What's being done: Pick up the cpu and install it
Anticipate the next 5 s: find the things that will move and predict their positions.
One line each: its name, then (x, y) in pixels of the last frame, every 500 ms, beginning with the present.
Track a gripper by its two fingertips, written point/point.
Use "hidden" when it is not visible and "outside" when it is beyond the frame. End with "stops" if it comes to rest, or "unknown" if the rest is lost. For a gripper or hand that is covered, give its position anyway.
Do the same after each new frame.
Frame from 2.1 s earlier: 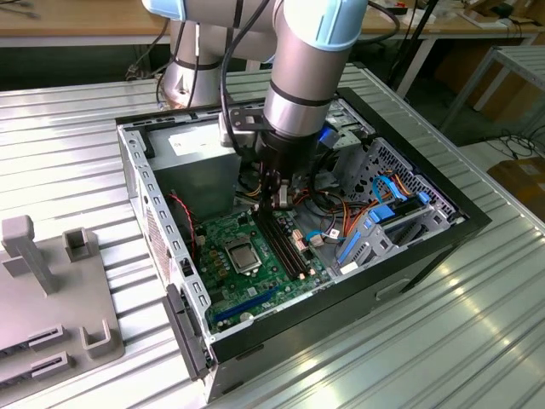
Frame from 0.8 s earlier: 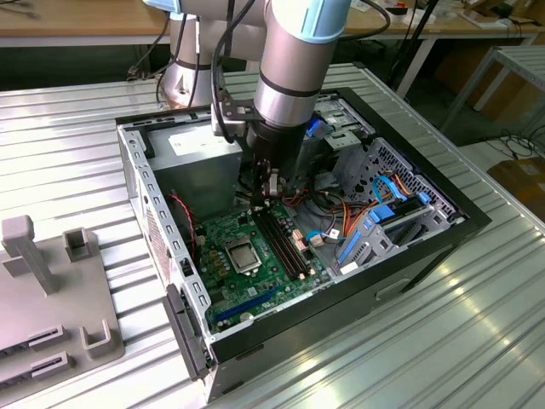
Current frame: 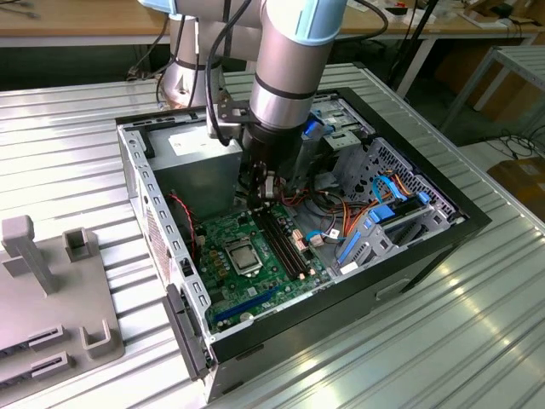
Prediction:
gripper: (254, 206)/(254, 206) (256, 209)/(256, 209) (258, 214)/(258, 215) (259, 217)/(259, 217) (257, 218)/(257, 218) (258, 221)/(258, 221) (259, 222)/(259, 222) (259, 223)/(259, 223) (259, 224)/(259, 224) (260, 228)/(260, 229) (262, 234)/(263, 234)

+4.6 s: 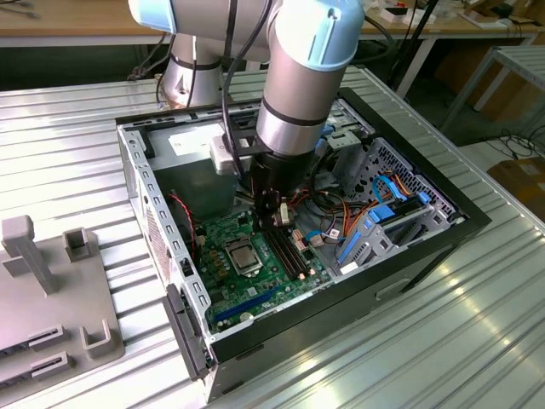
gripper: (260, 229)/(260, 230) (263, 235)/(263, 235) (265, 239)/(265, 240) (265, 241)/(265, 241) (265, 242)/(265, 243) (266, 245)/(266, 245) (267, 248)/(267, 248) (268, 250)/(268, 251) stops

